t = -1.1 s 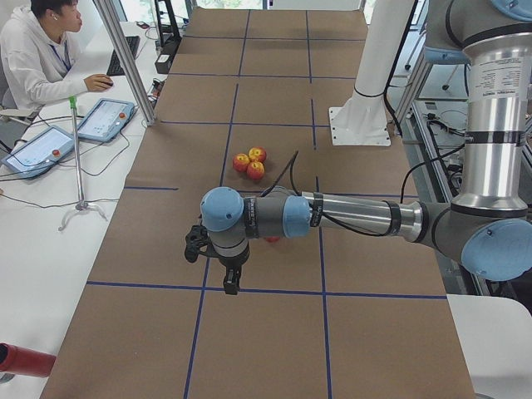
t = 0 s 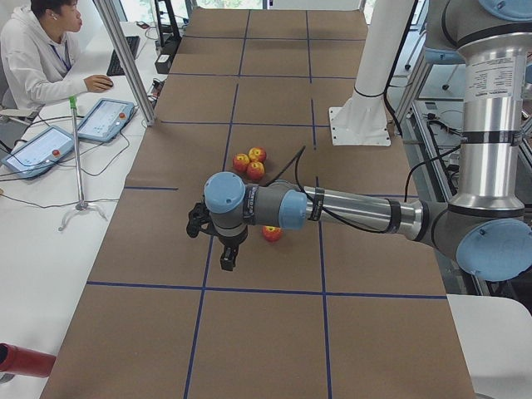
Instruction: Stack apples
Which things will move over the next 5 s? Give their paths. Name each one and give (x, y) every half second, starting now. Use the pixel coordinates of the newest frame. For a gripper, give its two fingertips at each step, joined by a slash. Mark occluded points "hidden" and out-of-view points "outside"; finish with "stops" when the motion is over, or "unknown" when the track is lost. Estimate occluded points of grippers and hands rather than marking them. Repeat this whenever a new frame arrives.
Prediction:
red-yellow apple: (272, 232) (272, 232) (272, 232) (272, 232) (272, 232) (265, 207) (257, 178) (250, 153) stops
robot gripper: (227, 270)/(229, 264) (241, 260)/(242, 252) (254, 249)/(255, 239) (266, 242)/(267, 230) (270, 245)/(271, 233) (264, 218)/(264, 207) (257, 188)/(257, 178) (251, 162)/(250, 153) stops

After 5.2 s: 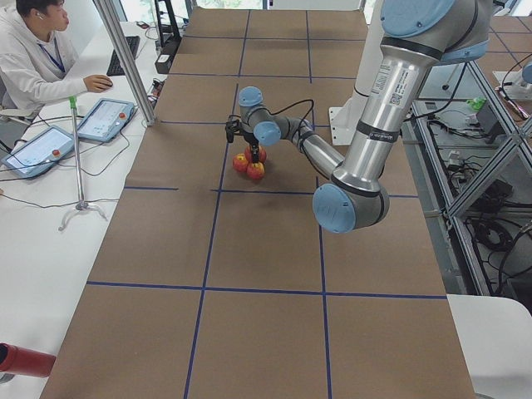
robot gripper: (255, 163)/(254, 153) (255, 163)/(254, 153) (252, 163)/(252, 152) (251, 157)/(251, 147) (249, 186)/(250, 177) (247, 230)/(249, 221) (245, 274)/(248, 265) (247, 283)/(250, 275) (250, 290)/(252, 283) stops

